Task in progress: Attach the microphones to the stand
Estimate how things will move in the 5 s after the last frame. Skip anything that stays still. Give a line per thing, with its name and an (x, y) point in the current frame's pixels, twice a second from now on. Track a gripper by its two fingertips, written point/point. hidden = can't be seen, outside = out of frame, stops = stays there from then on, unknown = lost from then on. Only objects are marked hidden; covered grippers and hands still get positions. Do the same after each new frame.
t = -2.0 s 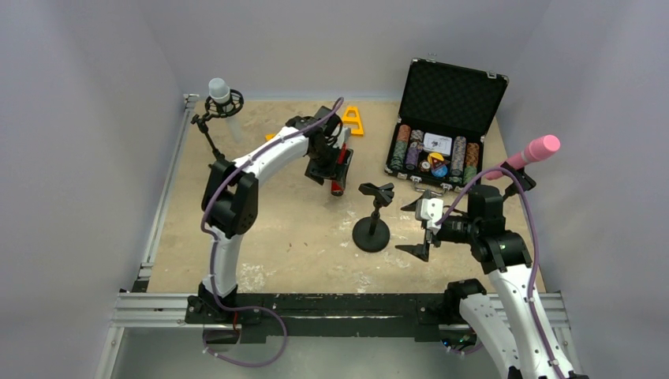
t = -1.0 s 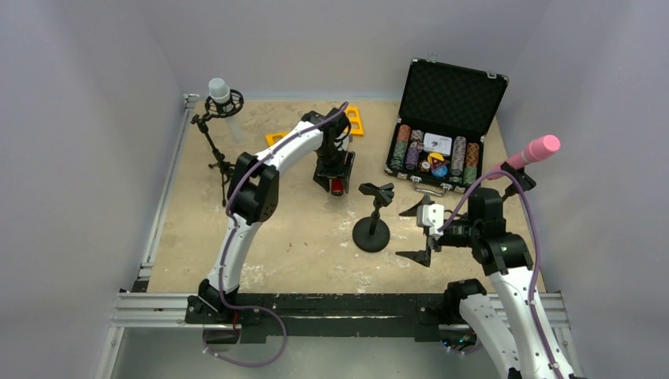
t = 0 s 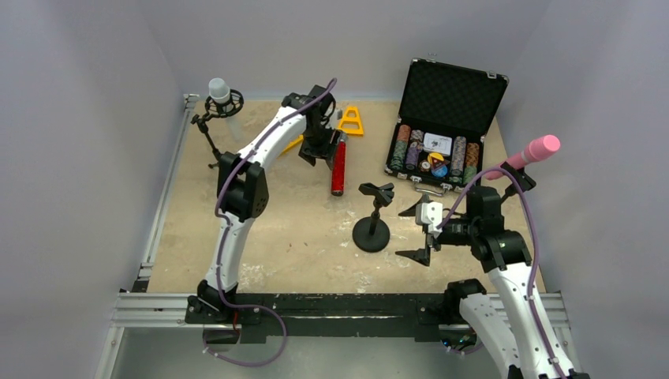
red glitter microphone: (340, 163) (340, 163) (339, 165) (331, 177) (306, 206) stops
robot's left gripper: (316, 165)/(333, 169) (324, 181)/(340, 183) (330, 193)/(344, 194) (317, 211)/(328, 212) (289, 238)/(301, 241) (286, 228)/(307, 234) (293, 209)/(316, 218) (291, 200)/(313, 210) (301, 183)/(322, 192) (296, 193)/(313, 198) (300, 201)/(312, 205)

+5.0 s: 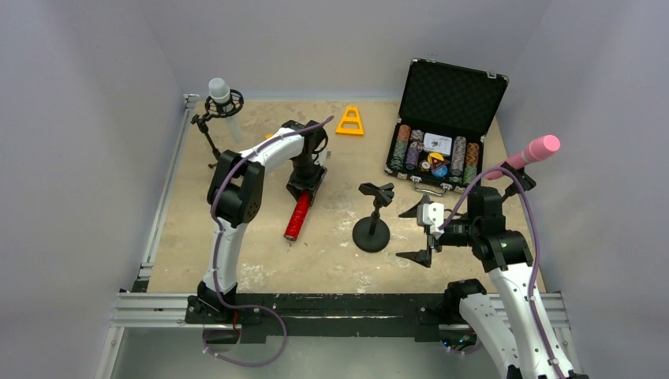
robot's right gripper: (396, 253)/(399, 216) (396, 253)/(399, 217) (397, 253)/(400, 217) (401, 248)/(404, 210) (403, 236)/(405, 197) (403, 228)/(406, 188) (401, 225)/(403, 185) (398, 221)/(400, 181) (397, 219)/(399, 179) (396, 216)/(399, 176) (389, 204)/(395, 167)

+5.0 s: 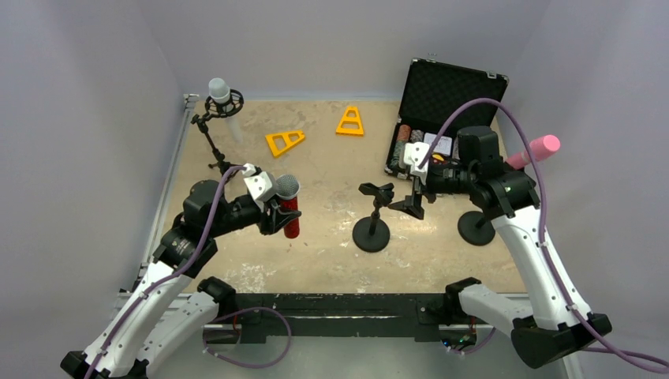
red glitter microphone: (290, 206) (297, 200) (321, 177) (356, 170) (364, 175) (368, 174) (371, 175) (370, 176) (366, 182) (373, 184) (379, 184)
robot's left gripper: (294, 198)/(300, 211) (301, 196)/(307, 208) (327, 166)/(333, 179) (366, 166)/(370, 180) (372, 170)/(376, 184) (376, 169)/(380, 182) (380, 169)/(383, 182) (378, 170)/(381, 184) (374, 175)/(376, 190) (386, 180)/(388, 194) (389, 177)/(392, 191)
robot's right gripper: (389, 204)/(395, 167) (379, 205)/(384, 174) (380, 197)/(382, 187) (381, 202)/(383, 189) (382, 205)/(384, 191) (383, 205)/(385, 190) (386, 212)/(390, 180) (392, 219)/(394, 186) (392, 207)/(392, 201) (392, 211)/(392, 200) (390, 224)/(390, 192)

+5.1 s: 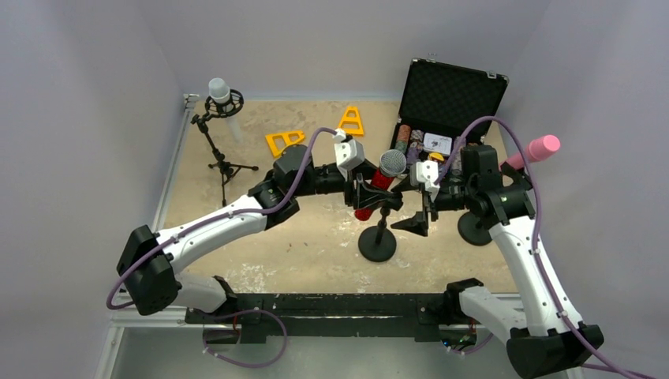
red glitter microphone: (379, 184) (379, 187) (379, 189) (379, 189) (379, 189) (379, 188) (347, 162) (294, 125) (281, 125) stops
black round-base microphone stand: (379, 227) (379, 228) (379, 229) (379, 229) (379, 229) (379, 228) (346, 203) (299, 165) stops
robot's left gripper: (388, 175)/(392, 193) (355, 162)/(366, 198) (322, 204)/(330, 242) (346, 198)/(349, 234) (368, 181)/(371, 215) (379, 192)/(380, 209) (346, 168)/(351, 183) (285, 132)/(297, 143) (270, 132)/(291, 145) (245, 135)/(276, 149) (232, 182)/(263, 197)
robot's right gripper: (391, 225)/(392, 191) (397, 222)/(400, 185) (400, 236)/(404, 198) (402, 239)/(409, 202) (402, 243)/(406, 208) stops

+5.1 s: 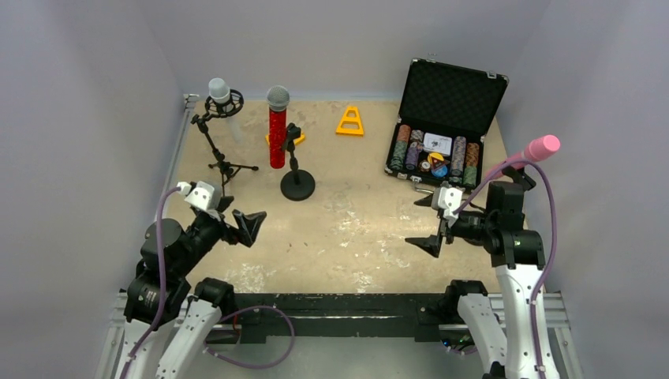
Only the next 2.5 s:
robot's left gripper: (235, 197)/(265, 211) (244, 213)/(272, 224) (244, 213)/(271, 223) (240, 212)/(269, 221) stops
robot's right gripper: (406, 238)/(415, 203) (406, 212)/(426, 184) (416, 188)/(446, 169) (412, 193)/(439, 170) (410, 194)/(437, 169) (414, 184)/(443, 164)

